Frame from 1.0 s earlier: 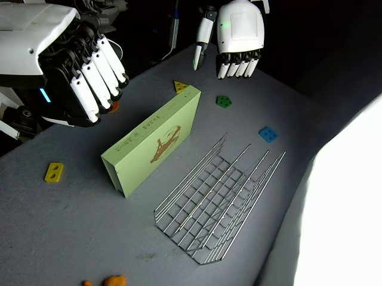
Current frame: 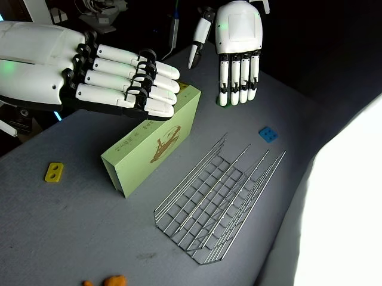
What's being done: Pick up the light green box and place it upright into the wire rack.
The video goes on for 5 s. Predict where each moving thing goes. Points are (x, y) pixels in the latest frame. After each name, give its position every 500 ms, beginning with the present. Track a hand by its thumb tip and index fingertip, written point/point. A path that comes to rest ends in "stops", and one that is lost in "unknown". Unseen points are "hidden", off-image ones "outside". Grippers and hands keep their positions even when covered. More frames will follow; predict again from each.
light green box: (152, 138) (152, 138) (152, 138) (152, 138) (152, 138) (152, 138) (152, 138) (152, 138) (146, 134) (154, 129) (162, 124)
left robot hand: (122, 74)/(178, 75) (133, 99)/(188, 106) (141, 119)/(196, 130) (142, 117)/(200, 125) (138, 121)/(199, 129) (141, 120)/(205, 127) (140, 123)/(205, 132) (138, 126)/(204, 138) (143, 123)/(174, 132) (151, 114)/(185, 124) (161, 101)/(196, 115)
right robot hand: (190, 69)/(223, 105) (193, 69)/(225, 106) (196, 69)/(226, 107) (200, 70)/(230, 107) stops

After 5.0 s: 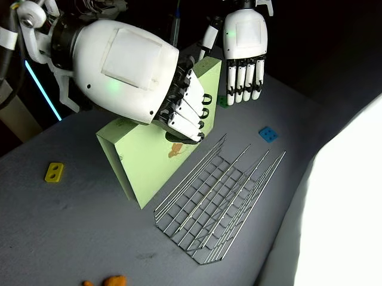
light green box: (160, 125) (178, 117) (189, 130) (196, 147) (201, 161) (202, 169) (198, 174) (199, 177) (204, 178) stops
left robot hand: (160, 102)/(194, 117) (174, 91)/(211, 103) (185, 106)/(221, 117) (193, 125)/(228, 136) (197, 141)/(232, 152) (196, 151)/(231, 161) (193, 156)/(227, 167) (189, 157)/(234, 171) (186, 152)/(249, 170) (163, 133)/(214, 158) (132, 108)/(158, 143)
right robot hand: (198, 70)/(230, 105) (198, 70)/(230, 105) (198, 70)/(230, 105) (199, 71)/(231, 106) (198, 71)/(231, 107) (198, 72)/(232, 107) (199, 72)/(232, 107) (199, 72)/(232, 107) (199, 72)/(231, 108) (200, 72)/(230, 101) (202, 73)/(229, 92)

